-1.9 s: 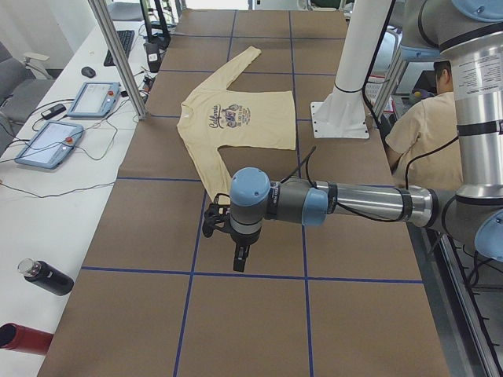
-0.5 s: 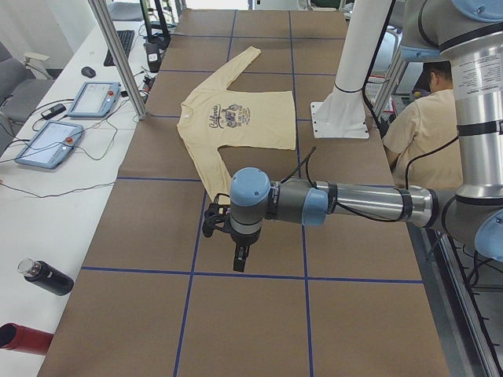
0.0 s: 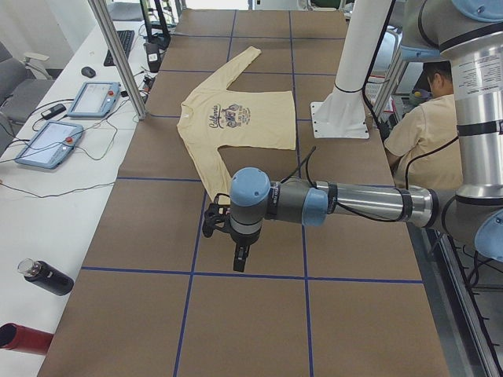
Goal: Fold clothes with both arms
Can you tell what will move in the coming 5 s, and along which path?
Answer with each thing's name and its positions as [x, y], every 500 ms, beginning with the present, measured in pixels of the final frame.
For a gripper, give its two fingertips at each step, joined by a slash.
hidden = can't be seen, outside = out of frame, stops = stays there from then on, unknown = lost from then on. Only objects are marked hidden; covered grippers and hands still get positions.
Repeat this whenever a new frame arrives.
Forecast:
robot's left gripper: [240, 267]/[246, 239] [240, 267]/[246, 239] [193, 228]/[210, 207] [178, 210]/[199, 192] stops
robot's right gripper: [259, 6]/outside [259, 6]/outside [249, 3]/outside [247, 1]/outside [247, 3]/outside [247, 20]/[246, 13] [253, 37]/[254, 31] [255, 50]/[256, 45] [256, 53]/[256, 48] [258, 55]/[258, 50] [258, 54]/[258, 53]

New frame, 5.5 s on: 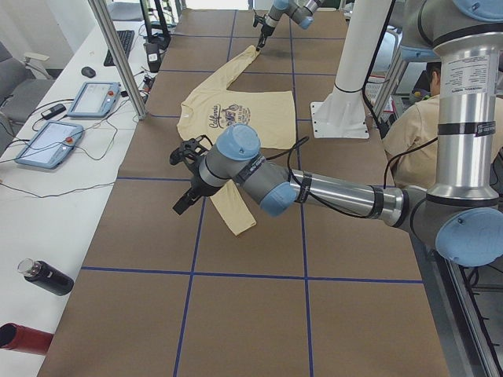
robot's left gripper: [179, 210]/[199, 192] [179, 211]/[199, 192] [179, 210]/[199, 192] [179, 211]/[199, 193] [179, 213]/[199, 194] [179, 217]/[199, 198] [179, 217]/[199, 198] [179, 215]/[199, 196] [191, 207]/[211, 192] [205, 218]/[222, 202] [214, 227]/[228, 209]
robot's right gripper: [257, 52]/[257, 52] [245, 42]/[245, 42] [219, 43]/[219, 43] [210, 58]/[210, 58] [201, 81]/[201, 81] [198, 100]/[199, 100] [201, 110]/[204, 106] [201, 106]/[209, 95] [207, 76]/[212, 65] [227, 42]/[226, 32] [245, 21]/[242, 14]

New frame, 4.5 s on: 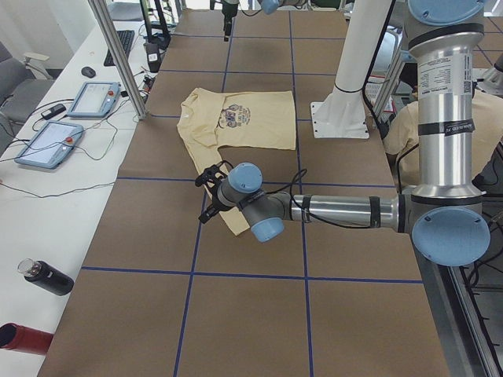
yellow long-sleeve shirt: [229, 132] [229, 132] [229, 132] [229, 132] [229, 132] [229, 132] [229, 131] [229, 130] [229, 128] [231, 124] [232, 120]
robot's left gripper: [205, 218]/[222, 202] [214, 227]/[228, 209] [223, 230]/[231, 212] [228, 235]/[234, 220] [232, 235]/[237, 223] [236, 234]/[238, 229] [239, 227]/[239, 226] [236, 201]/[237, 201] [219, 147]/[219, 147] [212, 100]/[212, 100] [213, 78]/[213, 78]
robot's right gripper: [227, 42]/[226, 32] [245, 21]/[242, 14] [255, 11]/[253, 4] stops

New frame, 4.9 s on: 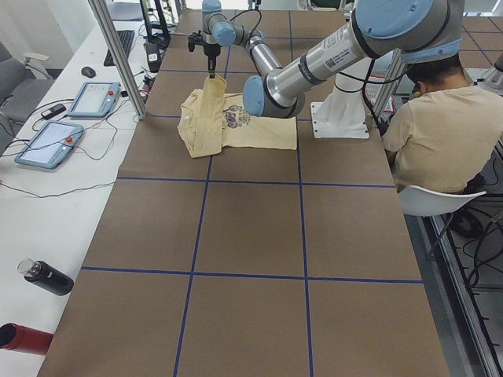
robot's left gripper: [212, 79]/[212, 79] [215, 80]/[214, 75] [218, 81]/[219, 69] [227, 105]/[230, 91] [245, 124]/[250, 109] [270, 140]/[273, 125] [290, 146]/[291, 132] [294, 148]/[294, 139] [294, 149]/[294, 142] [294, 150]/[294, 144] [294, 150]/[294, 146]
robot's right gripper: [257, 12]/[255, 4] [257, 12]/[255, 4] [253, 11]/[251, 4] [251, 22]/[251, 17] [260, 45]/[261, 39] [274, 59]/[276, 52] [279, 63]/[280, 56] stops

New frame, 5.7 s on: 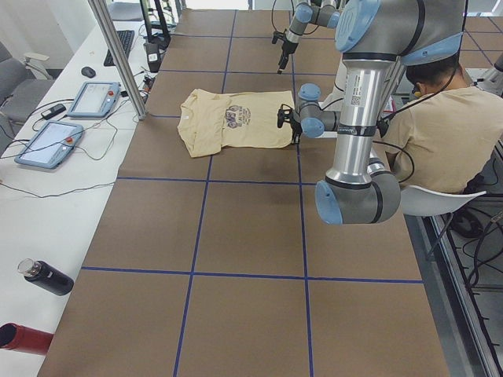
yellow long-sleeve shirt: [233, 121] [233, 121] [233, 121] [233, 121] [233, 121] [232, 120] [232, 118] [242, 116] [264, 115] [259, 118] [253, 121]
robot's left gripper: [292, 144]/[292, 144] [292, 143]/[292, 143] [292, 143]/[292, 143] [292, 143]/[292, 143] [293, 144]/[293, 143] [293, 144]/[293, 143] [293, 138]/[293, 138] [305, 114]/[305, 114] [325, 97]/[325, 97] [302, 111]/[302, 111] [271, 112]/[271, 112]
robot's right gripper: [279, 75]/[280, 67] [287, 88]/[288, 80] [291, 93]/[292, 89] [290, 94]/[290, 91] [288, 94]/[289, 91] [289, 93]/[289, 92] [287, 90]/[287, 90] [298, 73]/[298, 73] [312, 55]/[312, 55] [288, 70]/[288, 70] [261, 70]/[261, 70]

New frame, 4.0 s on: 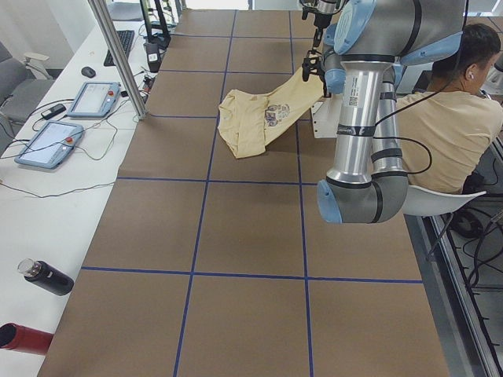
yellow long-sleeve shirt: [265, 115] [259, 118] [253, 121] [249, 122] stops
robot's left gripper: [325, 97]/[325, 97] [305, 110]/[305, 110] [274, 113]/[274, 113] [253, 112]/[253, 112] [231, 129]/[231, 129] [224, 143]/[224, 143] [223, 144]/[223, 144] [224, 139]/[227, 130] [243, 143]/[247, 128] [269, 149]/[270, 133] [278, 148]/[278, 139]
robot's right gripper: [313, 55]/[313, 55] [291, 69]/[291, 69] [263, 70]/[263, 70] [243, 68]/[243, 68] [231, 79]/[232, 79] [224, 88]/[224, 88] [222, 87]/[223, 86] [219, 84]/[224, 76] [227, 69]/[230, 61] [232, 61]/[233, 53] [232, 59]/[233, 51]

